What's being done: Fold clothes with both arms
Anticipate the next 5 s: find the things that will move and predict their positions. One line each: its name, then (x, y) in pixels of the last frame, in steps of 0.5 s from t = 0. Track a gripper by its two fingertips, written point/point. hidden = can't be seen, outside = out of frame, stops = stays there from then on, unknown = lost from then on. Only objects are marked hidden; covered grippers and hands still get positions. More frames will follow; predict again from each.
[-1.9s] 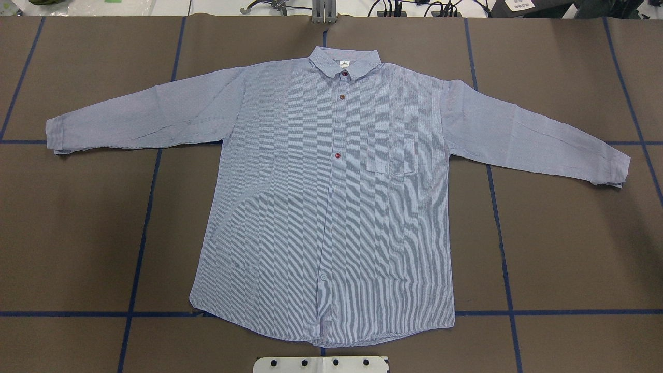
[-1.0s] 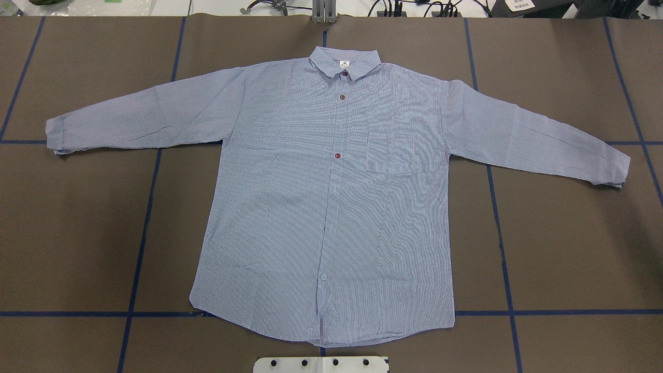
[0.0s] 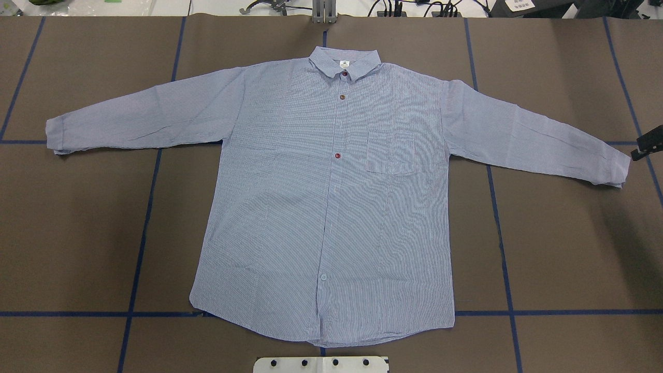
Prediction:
light blue striped shirt: (335, 184) (335, 184) (335, 184) (335, 184) (335, 184) (335, 184) (333, 185) (328, 185) (323, 186) (316, 188) (310, 189)
robot's right gripper: (635, 157)/outside (619, 165)/(648, 172) (617, 173)/(643, 181) (615, 178)/(640, 186) (613, 181)/(634, 188) (609, 180)/(630, 186) (615, 180)/(616, 180) (596, 148)/(596, 148) (504, 106)/(504, 106) (385, 90)/(385, 90) (300, 92)/(300, 92)

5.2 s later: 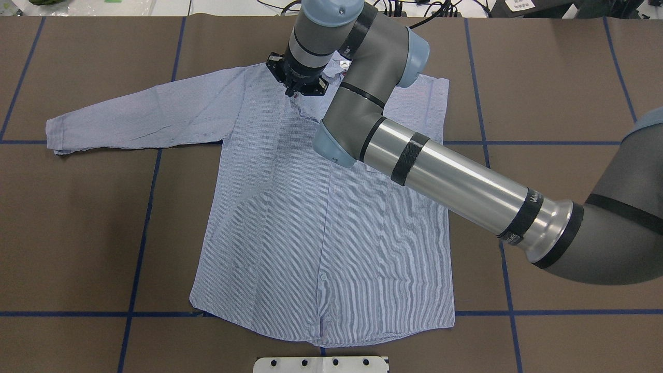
light blue striped shirt: (309, 190) (309, 190) (309, 190) (309, 190) (309, 190) (309, 190) (309, 190) (310, 190) (311, 191) (317, 193) (325, 197)
robot's left gripper: outside outside outside outside/(8, 96) (12, 127)/(44, 118) (29, 143)/(57, 135) (41, 146)/(56, 141) (54, 138)/(54, 138) (76, 114)/(76, 114) (155, 83)/(155, 83) (294, 93)/(294, 93)
robot's right gripper: (290, 93)/(290, 93) (279, 99)/(280, 100) (244, 93)/(275, 110) (299, 71)/(334, 91) (361, 76)/(394, 95) (377, 76)/(410, 94) (379, 78)/(412, 95) (382, 79)/(415, 97) (399, 78)/(432, 95) (462, 78)/(495, 95) (485, 83)/(517, 100)

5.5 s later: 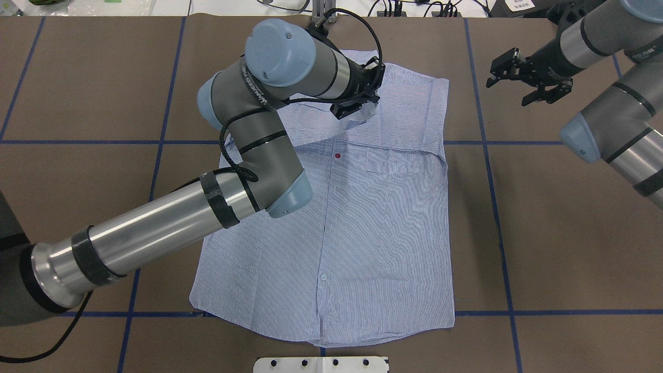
robot's left gripper: (375, 99)/(376, 99) (397, 122)/(398, 122) (397, 131)/(415, 114) (351, 148)/(377, 128) (267, 147)/(294, 138) (245, 137)/(272, 129) (244, 138)/(271, 130) (244, 140)/(271, 131) (243, 140)/(270, 131) (239, 142)/(266, 133) (219, 159)/(245, 149)
robot's right gripper: (488, 85)/(520, 102) (489, 87)/(522, 103) (489, 89)/(522, 106) (446, 128)/(478, 147) (421, 229)/(453, 254) (425, 289)/(456, 317) (432, 307)/(461, 335) (436, 309)/(462, 333) (439, 313)/(455, 327) (447, 317)/(448, 317) (464, 315)/(464, 315)

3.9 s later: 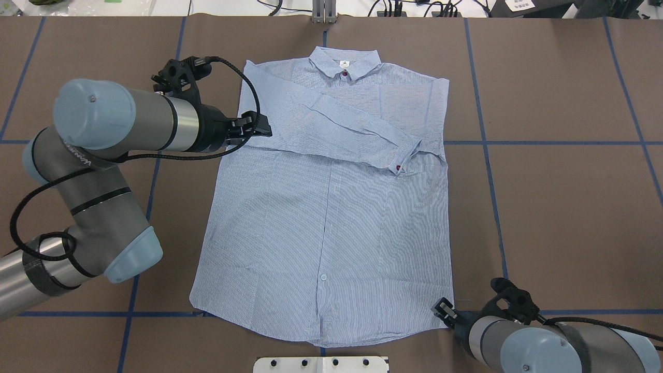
robot's left gripper: (243, 140)/(270, 131) (241, 140)/(268, 132) (223, 153)/(249, 143) (204, 211)/(230, 200) (209, 268)/(234, 256) (205, 284)/(230, 272) (202, 291)/(226, 280) (197, 293)/(221, 282) (198, 300)/(222, 289) (201, 303)/(221, 294) (213, 301)/(213, 300)
robot's right gripper: (438, 312)/(457, 329) (446, 317)/(447, 318) (460, 316)/(461, 316) (468, 314)/(468, 315) stops

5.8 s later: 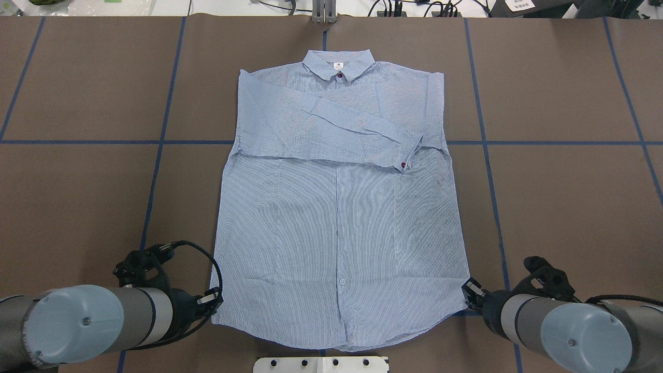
light blue striped shirt: (339, 206) (338, 208) (338, 174) (339, 149) (337, 136) (338, 130) (339, 124) (336, 122) stops
robot's left gripper: (213, 307)/(213, 307) (213, 307)/(213, 307) (205, 243)/(206, 242) (212, 174)/(212, 173) (215, 108)/(215, 108) (220, 81)/(220, 81) (231, 69)/(231, 69) (228, 63)/(229, 63) (218, 55)/(225, 50) (196, 49)/(222, 33) (189, 49)/(219, 30)
robot's right gripper: (470, 301)/(470, 301) (473, 282)/(474, 282) (476, 227)/(476, 227) (477, 169)/(478, 169) (456, 128)/(456, 129) (449, 102)/(450, 103) (451, 87)/(451, 87) (443, 79)/(443, 80) (438, 77)/(438, 77) (444, 77)/(444, 78) (441, 72)/(446, 81)

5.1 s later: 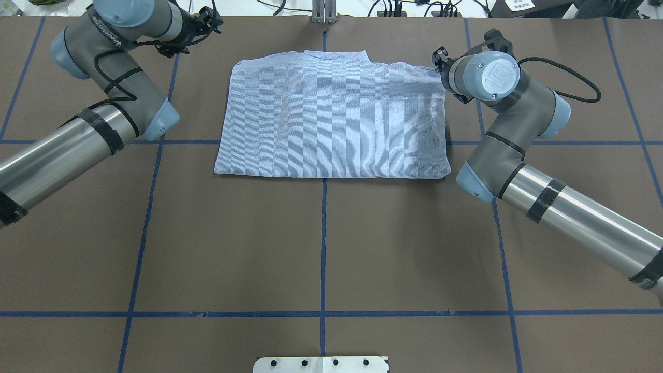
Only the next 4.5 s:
light blue striped shirt: (333, 118) (333, 118) (333, 118) (333, 118) (333, 118) (333, 118) (333, 119) (343, 133) (374, 193) (383, 251)
robot's left gripper: (189, 49)/(218, 31) (184, 51)/(214, 33) (180, 56)/(209, 38) (180, 57)/(209, 38) (177, 59)/(207, 40) (177, 59)/(206, 40) (175, 61)/(204, 43) (180, 61)/(210, 43) (184, 78)/(214, 61) (196, 122)/(224, 101)
robot's right gripper: (440, 70)/(447, 81) (434, 74)/(453, 105) (436, 138)/(456, 167) (438, 154)/(457, 181) (435, 158)/(454, 183) (435, 163)/(451, 185) (439, 172)/(440, 173) (449, 186)/(449, 186) (450, 295)/(450, 296) outside

